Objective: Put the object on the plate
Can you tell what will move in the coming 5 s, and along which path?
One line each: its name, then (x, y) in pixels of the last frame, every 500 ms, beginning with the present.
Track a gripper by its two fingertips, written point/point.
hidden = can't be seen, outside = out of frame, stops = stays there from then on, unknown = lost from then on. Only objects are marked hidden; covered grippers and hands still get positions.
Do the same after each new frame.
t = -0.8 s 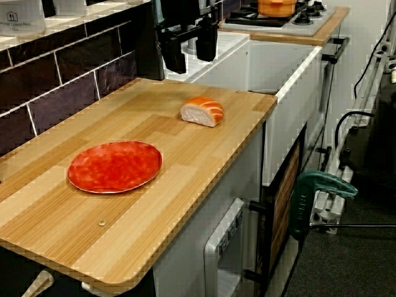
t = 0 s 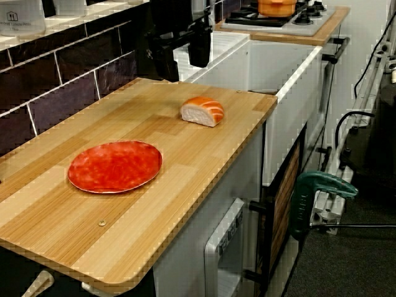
salmon sushi toy: (202, 111) (202, 111) (202, 111) (202, 111) (202, 111) (203, 110) (174, 93) (141, 83) (127, 113) (125, 135) (125, 151)
black robot gripper: (171, 81)/(200, 66) (176, 90)/(204, 76) (182, 98)/(209, 86) (187, 108)/(213, 96) (191, 120)/(217, 107) (193, 122)/(214, 110) (163, 109)/(184, 95) (129, 101)/(152, 85) (114, 131)/(139, 114) (110, 153)/(136, 134) (111, 168)/(137, 149)

